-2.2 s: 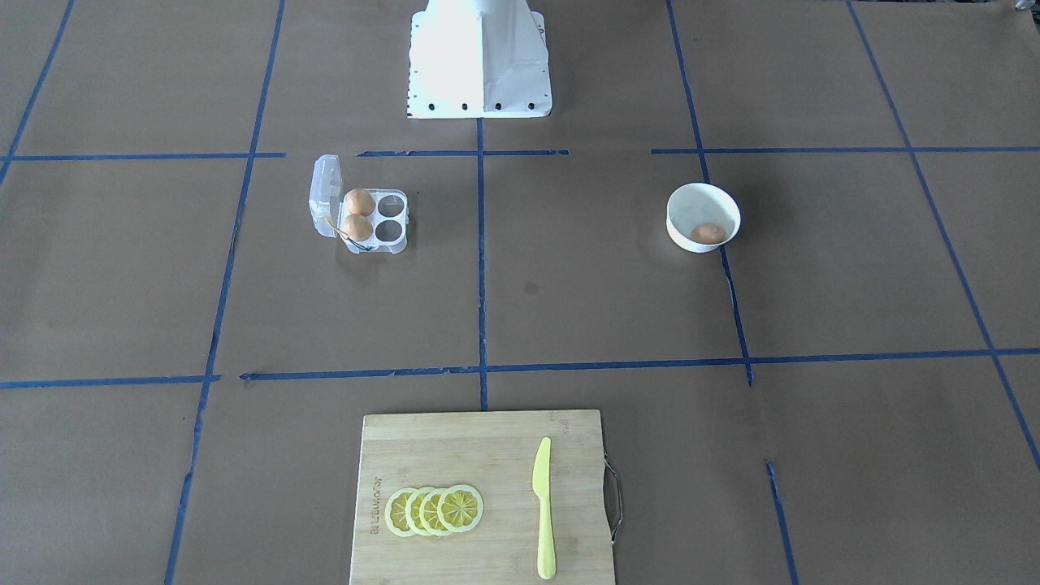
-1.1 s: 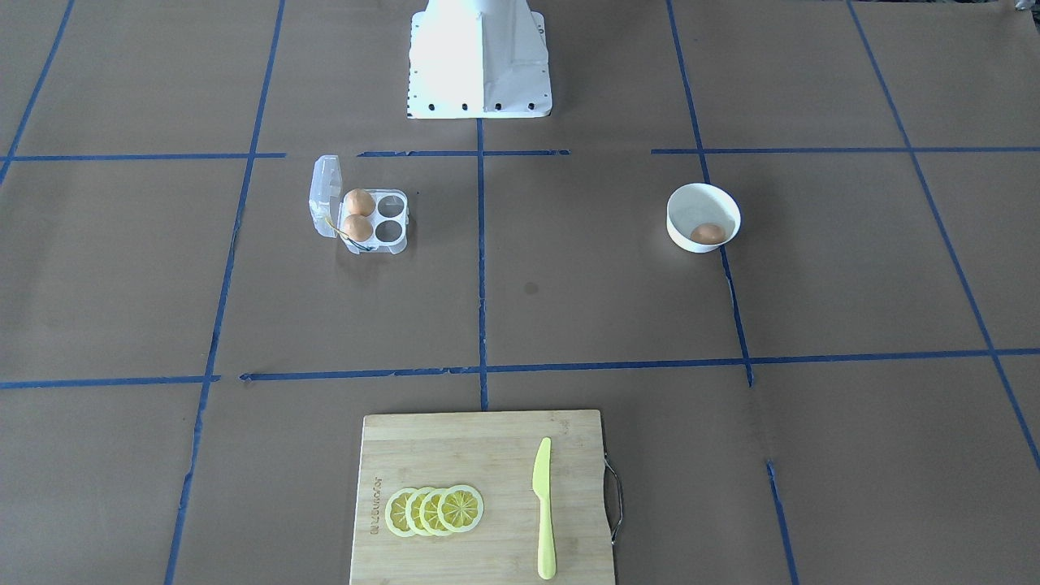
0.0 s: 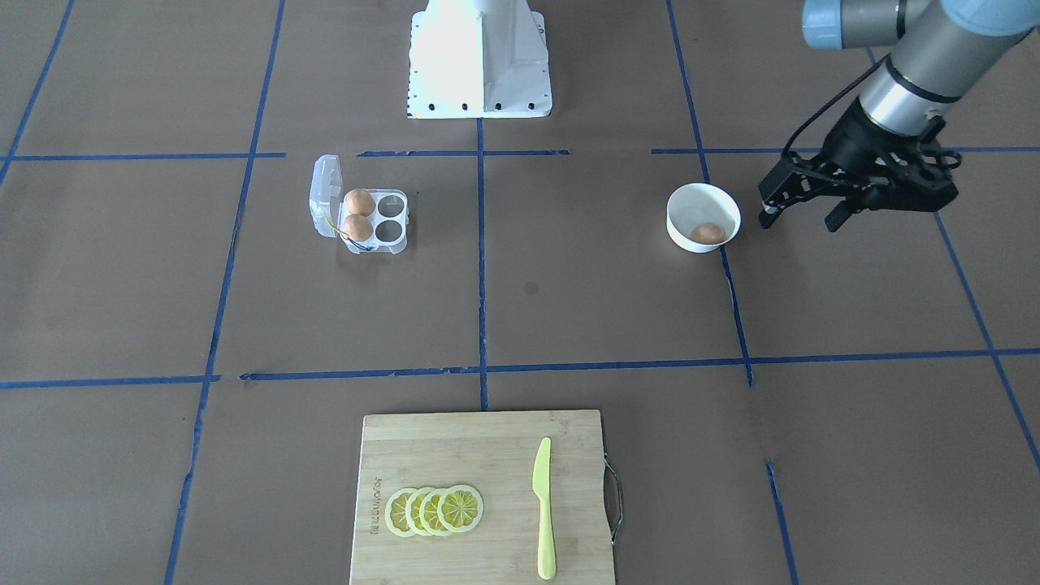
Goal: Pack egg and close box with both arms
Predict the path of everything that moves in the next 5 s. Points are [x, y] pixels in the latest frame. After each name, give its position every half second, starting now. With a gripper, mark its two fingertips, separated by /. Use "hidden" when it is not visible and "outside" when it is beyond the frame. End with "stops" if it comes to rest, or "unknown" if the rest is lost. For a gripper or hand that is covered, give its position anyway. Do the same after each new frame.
robot's left gripper: [827, 228]/[766, 224] [749, 212]/[697, 218] [743, 214]/[695, 219] [735, 213]/[690, 219] [726, 213]/[683, 218] [722, 218]/[681, 223] [721, 225]/[679, 232] [722, 227]/[682, 234] stops

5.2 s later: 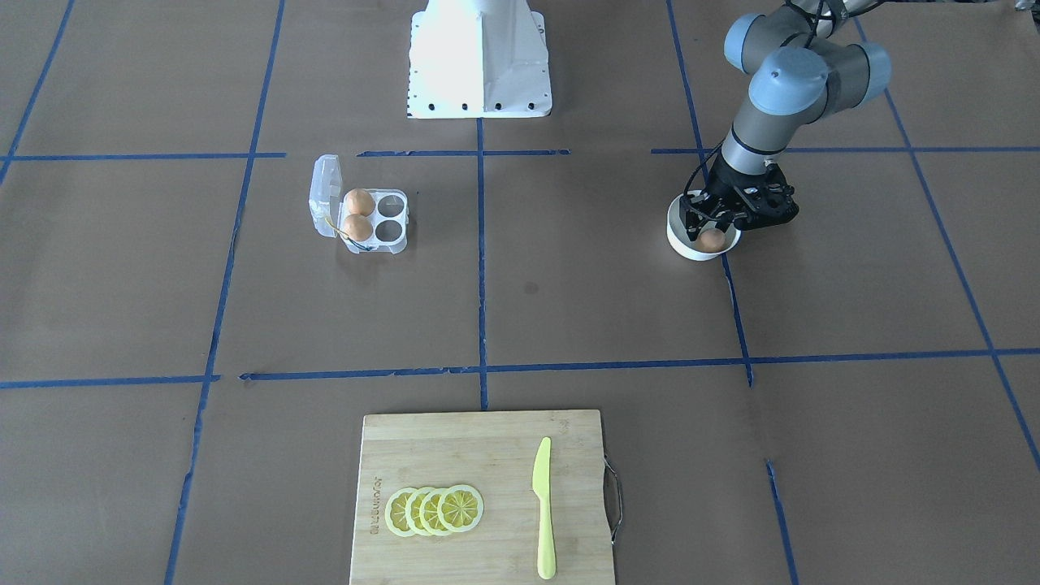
brown egg: [710, 240] [710, 246] [711, 247] [712, 247] [713, 250] [716, 253] [719, 249] [723, 237] [668, 219] [575, 197] [505, 193]
robot's left gripper: [720, 232]/[689, 237] [708, 231]/[703, 232] [714, 229]/[694, 232] [727, 229]/[686, 236] [730, 241]/[690, 249] [726, 250]/[687, 259] [729, 255]/[696, 262] [735, 245]/[701, 253] [723, 213]/[687, 220] [598, 195]/[561, 194] [483, 192]/[447, 181]

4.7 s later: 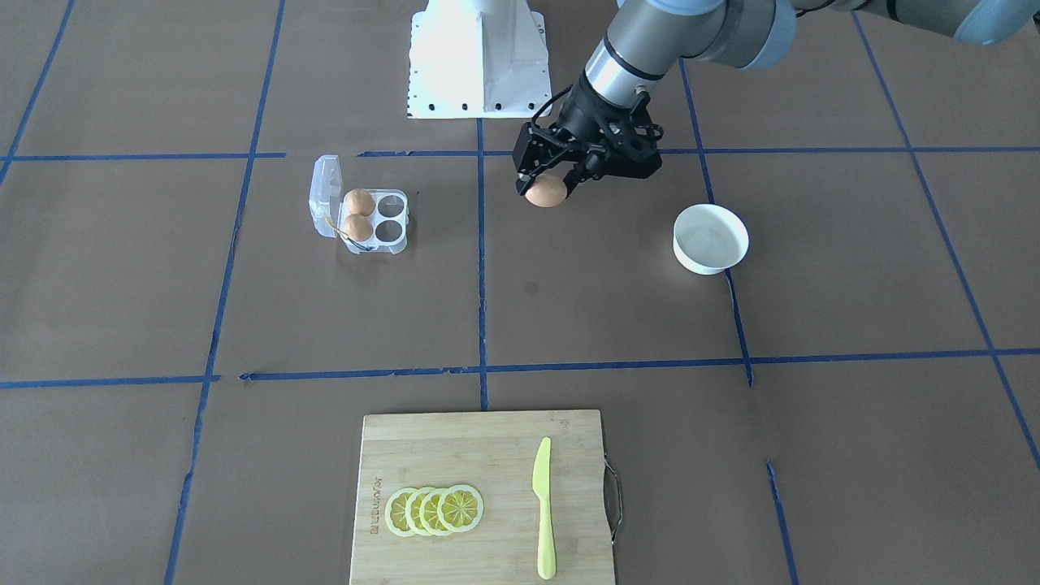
brown egg: [546, 190] [487, 195] [428, 200] [385, 206] [384, 218] stops
robot's left gripper: [557, 195]/[519, 191] [456, 193]/[421, 181] [410, 211]/[375, 198] [398, 208]/[363, 195] [401, 205]/[359, 188] [452, 221]/[399, 202] [534, 242]/[479, 225] [700, 261]/[634, 245] [863, 286]/[784, 267] [912, 291]/[828, 271] [932, 295]/[848, 273]
robot's right gripper: outside outside outside outside outside outside outside [109, 213]/[62, 218] [218, 204]/[218, 204] [294, 191]/[294, 191] [369, 186]/[369, 186]

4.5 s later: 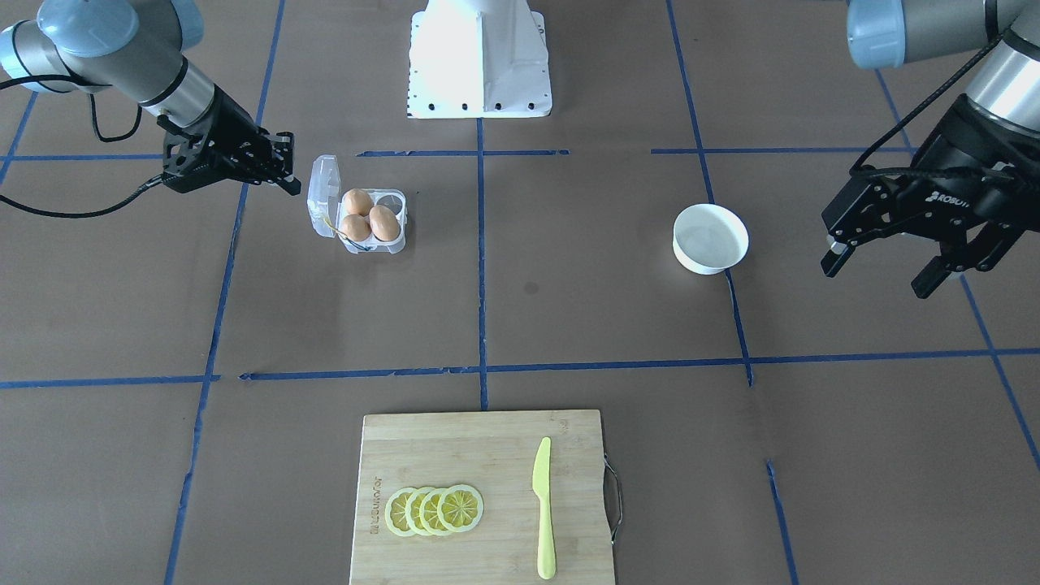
robot's left gripper: [913, 291]/[830, 271] [932, 295]/[848, 273] [956, 289]/[877, 273] outside/[1001, 265] outside outside outside outside outside outside outside
robot's right gripper: [297, 191]/[297, 191] [371, 186]/[371, 186] [450, 181]/[450, 181] [459, 192]/[413, 206] [256, 235]/[194, 248] [33, 260]/outside outside outside outside outside outside

